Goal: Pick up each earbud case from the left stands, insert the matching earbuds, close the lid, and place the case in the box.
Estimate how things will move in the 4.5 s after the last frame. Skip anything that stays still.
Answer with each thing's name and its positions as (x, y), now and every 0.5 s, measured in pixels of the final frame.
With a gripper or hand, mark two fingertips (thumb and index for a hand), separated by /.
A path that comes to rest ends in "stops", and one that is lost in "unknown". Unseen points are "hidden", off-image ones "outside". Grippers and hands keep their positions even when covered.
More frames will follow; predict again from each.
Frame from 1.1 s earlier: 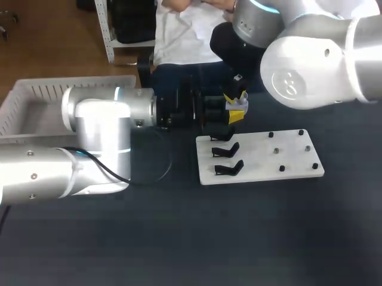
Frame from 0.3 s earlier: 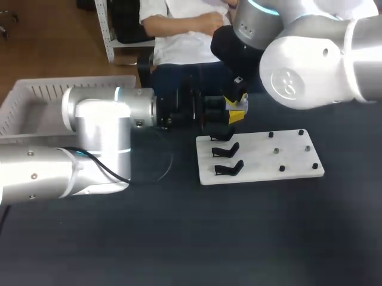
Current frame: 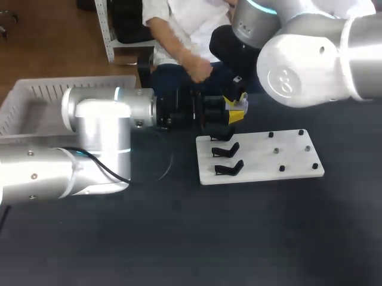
lavender earbud case: (237, 105) (238, 105) (237, 104) (237, 103) (227, 98) (211, 90) (196, 82) (150, 73) (104, 84) (94, 100)
hand on the left: (211, 67)/(208, 77) (202, 74)/(204, 86) (200, 76)/(201, 89) stops
robot's left gripper: (242, 107)/(243, 113) (242, 107)/(243, 113) (242, 107)/(243, 113) (242, 106)/(243, 113) (242, 107)/(243, 113) (242, 107)/(243, 113) (220, 88)/(222, 94) (152, 69)/(155, 75) (105, 85)/(109, 90) (93, 102)/(98, 106)
robot's right gripper: (232, 103)/(236, 99) (231, 104)/(237, 99) (228, 103)/(237, 96) (227, 83)/(238, 75) (231, 89)/(241, 84) (234, 94)/(246, 89) (259, 87)/(284, 77) (280, 114)/(316, 104) (288, 118)/(326, 109) (290, 122)/(327, 113)

